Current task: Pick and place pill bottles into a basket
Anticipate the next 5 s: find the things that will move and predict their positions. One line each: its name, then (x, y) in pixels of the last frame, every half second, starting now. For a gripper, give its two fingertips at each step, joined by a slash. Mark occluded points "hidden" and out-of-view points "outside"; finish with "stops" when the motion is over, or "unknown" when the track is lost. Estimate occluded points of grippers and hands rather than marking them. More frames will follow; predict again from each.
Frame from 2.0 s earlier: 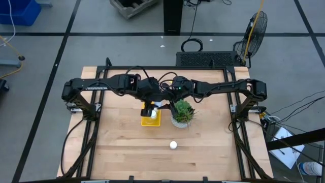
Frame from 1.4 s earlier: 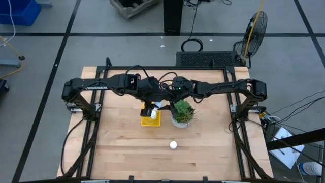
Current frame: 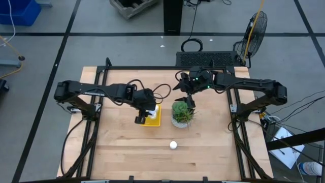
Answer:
white pill bottle: (151, 111) (148, 115) stops
robot's left gripper: (153, 108)/(152, 113) (149, 112)/(149, 117) (148, 114)/(147, 120) (148, 113)/(147, 118) (147, 113)/(147, 118) (148, 109)/(148, 118) (137, 106)/(137, 116) stops
robot's right gripper: (175, 100)/(173, 90) (173, 98)/(172, 88) (173, 98)/(172, 88) (173, 98)/(172, 88) (173, 98)/(172, 88) (174, 100)/(173, 90) (176, 113)/(173, 104) (180, 149)/(178, 138) (185, 148)/(185, 140) (183, 147)/(183, 140) (176, 149)/(176, 141)

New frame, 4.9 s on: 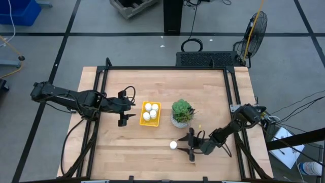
white pill bottle: (173, 145) (173, 146) (173, 145) (173, 145) (173, 146) (176, 140) (176, 111) (168, 102) (160, 103) stops
robot's left gripper: (136, 105)/(136, 114) (136, 105)/(136, 114) (136, 105)/(136, 114) (137, 103)/(138, 113) (137, 103)/(138, 113) (137, 103)/(138, 112) (139, 98)/(139, 107) (148, 94)/(147, 103) (156, 96)/(154, 106) (158, 98)/(156, 108) (159, 96)/(158, 106)
robot's right gripper: (177, 148)/(178, 140) (174, 150)/(174, 143) (173, 149)/(173, 141) (170, 152)/(170, 144) (170, 152)/(170, 147) (174, 145)/(174, 138) (175, 113)/(175, 108) (166, 107)/(166, 101) (159, 107)/(158, 101) stops

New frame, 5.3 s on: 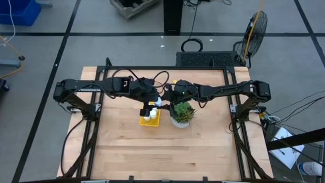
white pill bottle: (158, 103) (158, 103) (155, 104) (153, 107) (150, 112) (151, 118) (152, 120) (153, 120) stops
robot's left gripper: (160, 96)/(158, 106) (159, 99)/(158, 105) (157, 99)/(156, 105) (153, 105)/(152, 111) (151, 107)/(150, 113) (152, 115)/(151, 120) (153, 116)/(152, 121) (154, 117)/(153, 122) (156, 119)/(155, 124) (157, 114)/(156, 125) (150, 111)/(149, 121)
robot's right gripper: (157, 108)/(156, 102) (157, 108)/(156, 102) (163, 110)/(162, 102) (186, 102)/(186, 93) (196, 105)/(195, 98) stops

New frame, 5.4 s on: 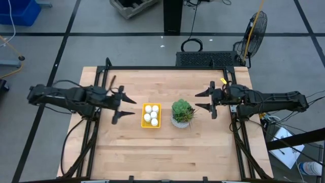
robot's left gripper: (137, 104)/(136, 113) (127, 103)/(125, 113) (124, 124)/(118, 133) (123, 135)/(116, 144) (117, 138)/(109, 146) (115, 133)/(108, 142) (113, 132)/(106, 140) stops
robot's right gripper: (195, 104)/(195, 96) (198, 109)/(196, 101) (202, 132)/(197, 125) (204, 148)/(199, 140) (208, 144)/(203, 136) (210, 140)/(205, 132) (210, 140)/(205, 132) (211, 139)/(206, 131) (213, 134)/(209, 127) stops

